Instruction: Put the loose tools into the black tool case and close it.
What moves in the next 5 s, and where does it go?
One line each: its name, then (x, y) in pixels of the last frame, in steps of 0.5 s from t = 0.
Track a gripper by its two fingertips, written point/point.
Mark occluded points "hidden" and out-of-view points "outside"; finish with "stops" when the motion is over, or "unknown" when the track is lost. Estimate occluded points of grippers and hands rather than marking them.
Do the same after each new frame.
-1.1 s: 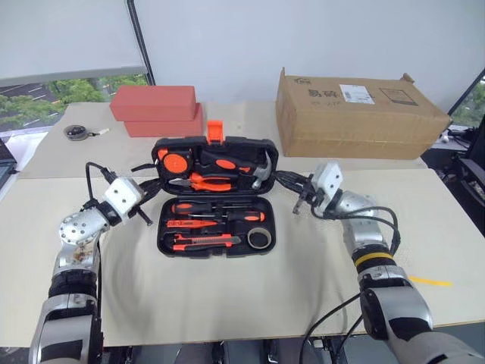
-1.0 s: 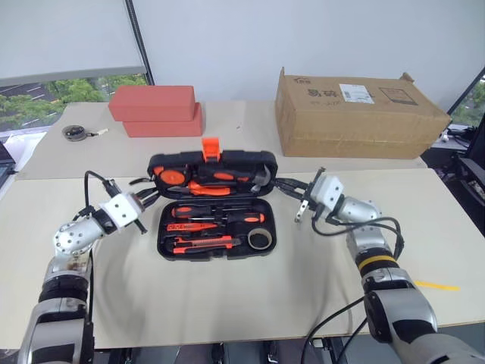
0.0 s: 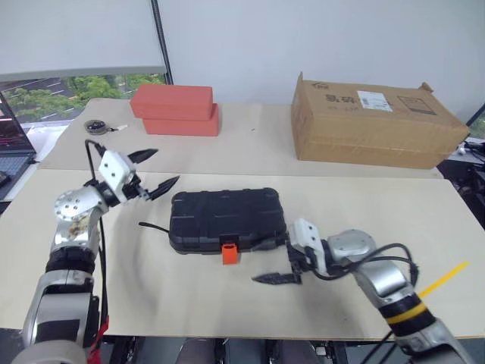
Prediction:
black tool case with orange latch: (227, 221) (216, 198) (217, 197) (217, 196) (217, 195) (218, 196) (218, 195) (217, 195) (217, 194) (214, 193) (213, 192)
left gripper: (158, 150)/(180, 177) (204, 150)/(220, 179) (217, 164)/(231, 192) (216, 165)/(231, 191) (217, 164)/(232, 190) (220, 164)/(234, 191) (219, 164)/(233, 191) (218, 164)/(231, 190) stops
right gripper: (251, 249)/(252, 279) (253, 212)/(241, 233) (244, 219)/(233, 232) (236, 219)/(230, 226) (234, 213)/(229, 219) (236, 214)/(231, 220) (237, 216)/(233, 221) (239, 217)/(235, 221) (238, 215)/(235, 218) (235, 209)/(232, 212) (231, 199)/(228, 202)

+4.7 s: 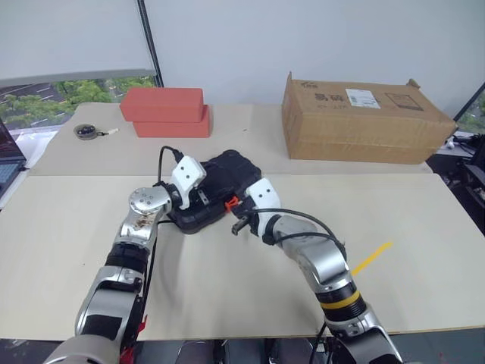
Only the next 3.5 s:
left gripper: (216, 163)/(230, 190) (214, 162)/(229, 188) (201, 153)/(222, 173) (203, 152)/(223, 172) (207, 155)/(227, 176) (217, 162)/(236, 187) (183, 178)/(207, 199) (150, 202)/(177, 218)
right gripper: (233, 206)/(231, 209) (229, 194)/(227, 197) (238, 212)/(235, 214) (238, 209)/(235, 211) (236, 208)/(233, 211) (229, 187)/(227, 190) (267, 200)/(259, 209) (302, 210)/(288, 224)

